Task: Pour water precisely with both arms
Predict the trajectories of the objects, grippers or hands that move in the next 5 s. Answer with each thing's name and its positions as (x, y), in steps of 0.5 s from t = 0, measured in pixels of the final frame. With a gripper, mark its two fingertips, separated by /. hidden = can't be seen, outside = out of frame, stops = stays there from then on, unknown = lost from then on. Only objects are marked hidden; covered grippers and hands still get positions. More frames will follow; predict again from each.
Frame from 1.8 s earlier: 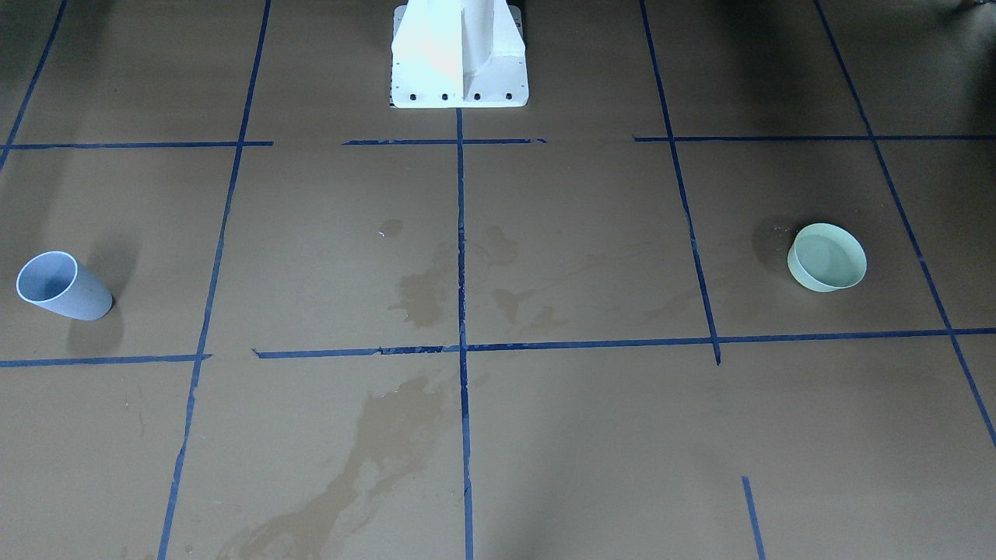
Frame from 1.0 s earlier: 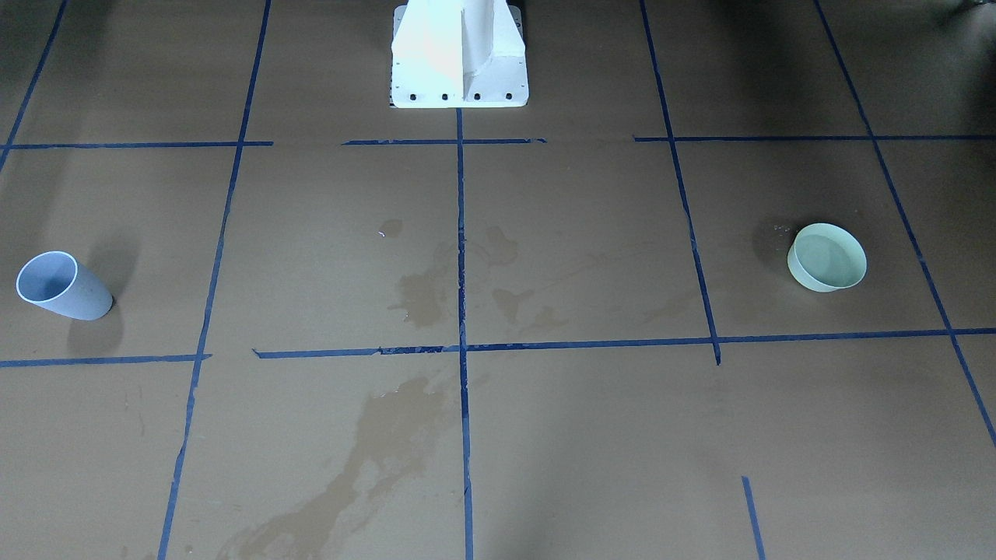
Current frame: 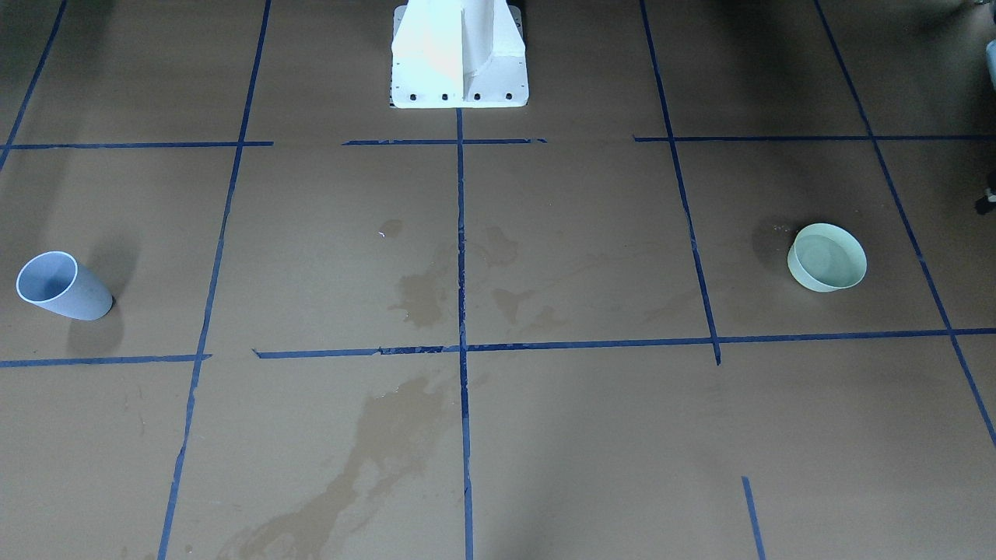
pale green bowl: (826, 257) (826, 257) (825, 254) (824, 252) (809, 253) (765, 260) (701, 265) (592, 265) (483, 266) (467, 265) (458, 264)
robot's left gripper: outside/(981, 211) (939, 248)/(891, 241) (888, 253)/(845, 249) (864, 254)/(832, 251) (840, 255)/(838, 254) (819, 264)/(818, 264) (711, 264)/(709, 264) (576, 261)/(574, 261) (511, 265)/(509, 266) (492, 262)/(490, 262) (496, 261)/(479, 263)

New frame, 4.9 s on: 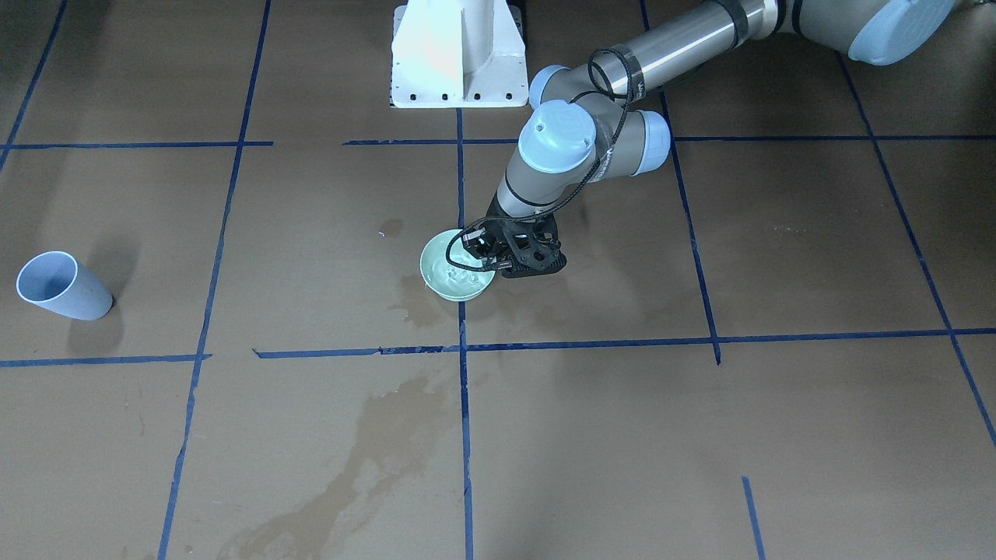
robot's left gripper: (491, 262)/(484, 263) (514, 259)/(471, 264) (581, 231)/(528, 236) (669, 219)/(614, 217) (688, 221)/(633, 218) stops
robot's right gripper: outside outside outside outside outside (37, 187)/outside (80, 200)/(17, 210) (128, 219)/(68, 224) (124, 235)/(65, 240) (126, 252)/(67, 257) (119, 267)/(57, 271)

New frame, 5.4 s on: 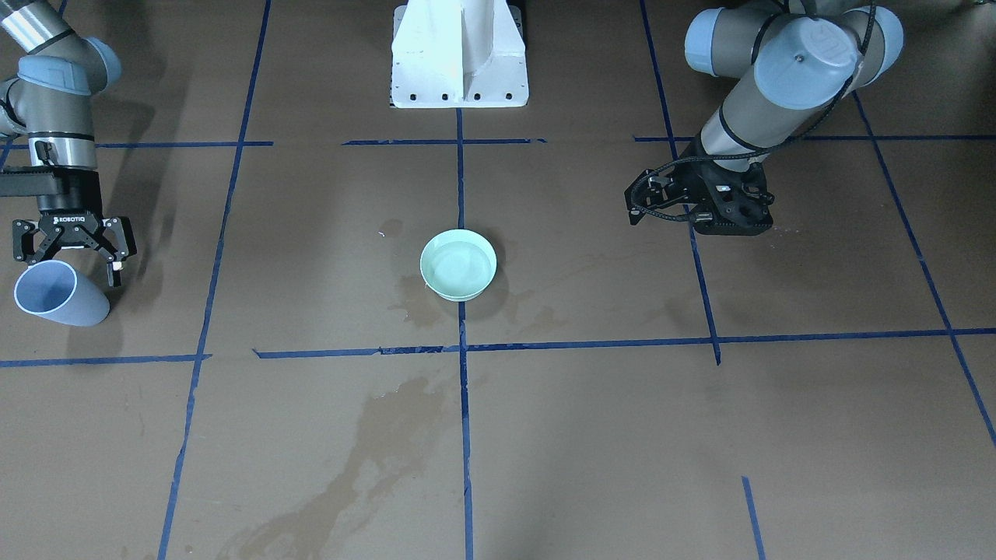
light blue cup: (61, 294) (57, 299) (54, 304) (52, 306) (54, 302) (88, 286) (122, 271) (226, 264) (314, 251) (372, 239) (382, 235)
robot's right gripper: (113, 286)/(50, 289) (99, 304)/(35, 305) (96, 316)/(31, 317) (95, 326)/(42, 326) (99, 321)/(44, 322) (122, 300)/(62, 307) (162, 292)/(100, 303) (260, 290)/(203, 300) (355, 275)/(302, 280) (392, 267)/(344, 265) (395, 265)/(355, 260)

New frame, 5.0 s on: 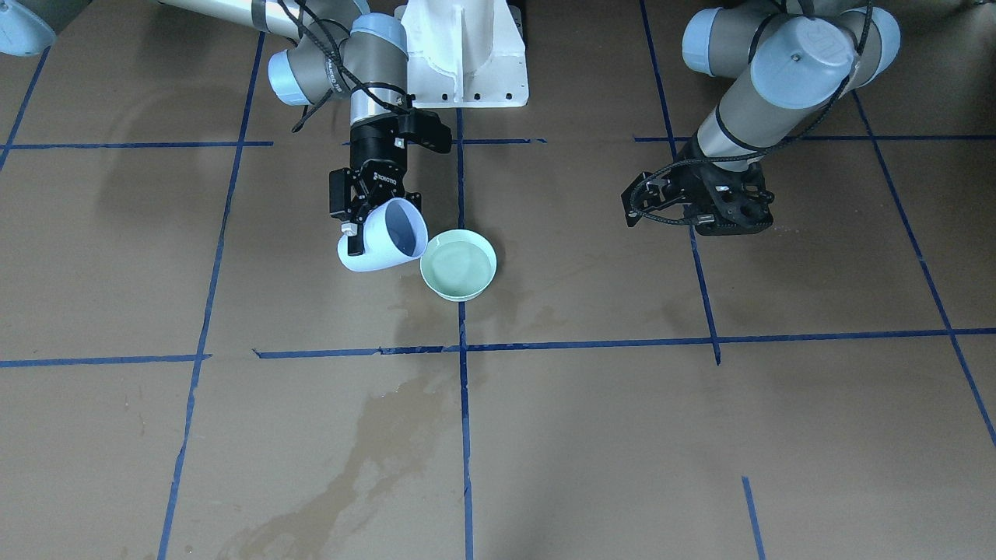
robot's right gripper: (395, 265)/(356, 259) (390, 262)/(362, 254) (381, 263)/(364, 252) (373, 264)/(364, 253) (371, 264)/(365, 252) (371, 263)/(366, 252) (374, 262)/(370, 250) stops

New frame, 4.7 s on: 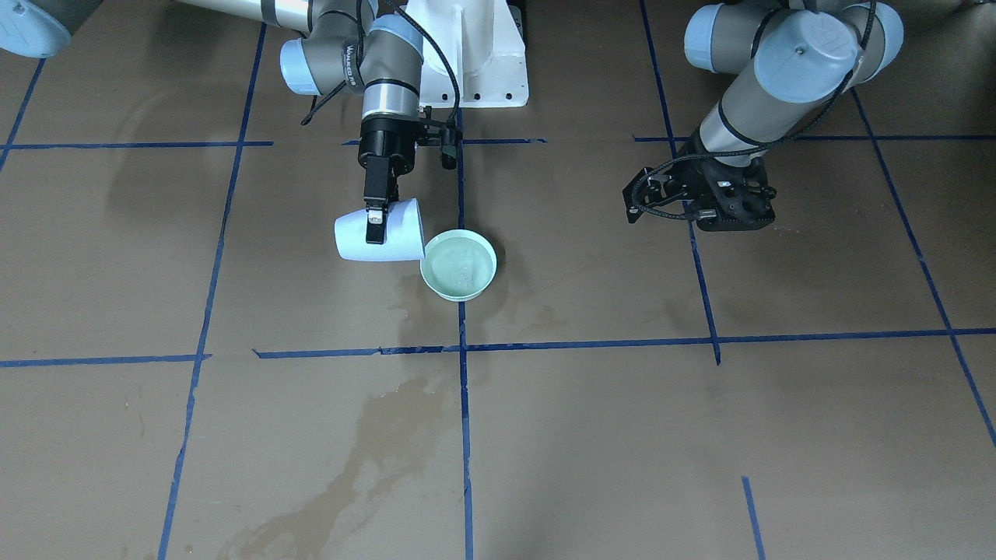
light blue cup: (381, 232) (385, 228) (389, 224) (354, 234) (298, 252) (192, 268) (99, 286) (54, 305) (44, 309) (54, 313) (61, 310)
robot's right gripper: (379, 260)/(373, 248) (384, 255)/(369, 242) (402, 252)/(364, 246) (408, 257)/(355, 261) (339, 276)/(284, 279) (216, 288)/(160, 290) (139, 311)/(85, 312) (90, 328)/(34, 327) (82, 331)/(26, 329) (87, 330)/(30, 328) (94, 327)/(26, 325)

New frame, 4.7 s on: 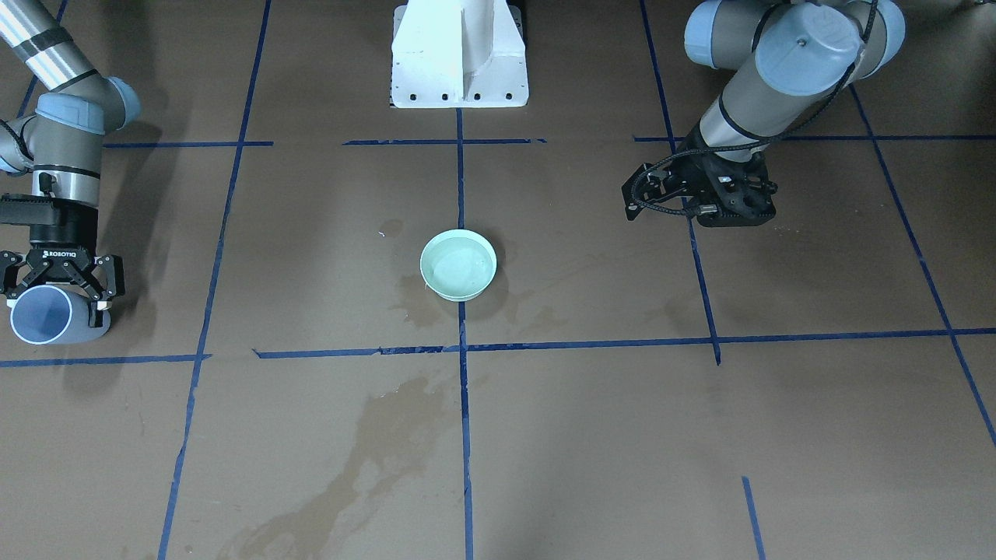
robot's left gripper: (682, 215)/(628, 216) (683, 213)/(629, 213) (684, 213)/(629, 214) (684, 213)/(629, 214) (683, 213)/(629, 213) (682, 212)/(628, 213) (681, 212)/(627, 213) (679, 213)/(625, 213) (671, 212)/(616, 212) (652, 211)/(597, 212) (619, 210)/(564, 209)
robot's right gripper: (92, 327)/(26, 326) (94, 326)/(26, 325) (112, 314)/(47, 314) (126, 282)/(65, 288) (104, 247)/(45, 257) (74, 226)/(16, 239) (36, 228)/outside outside outside outside outside

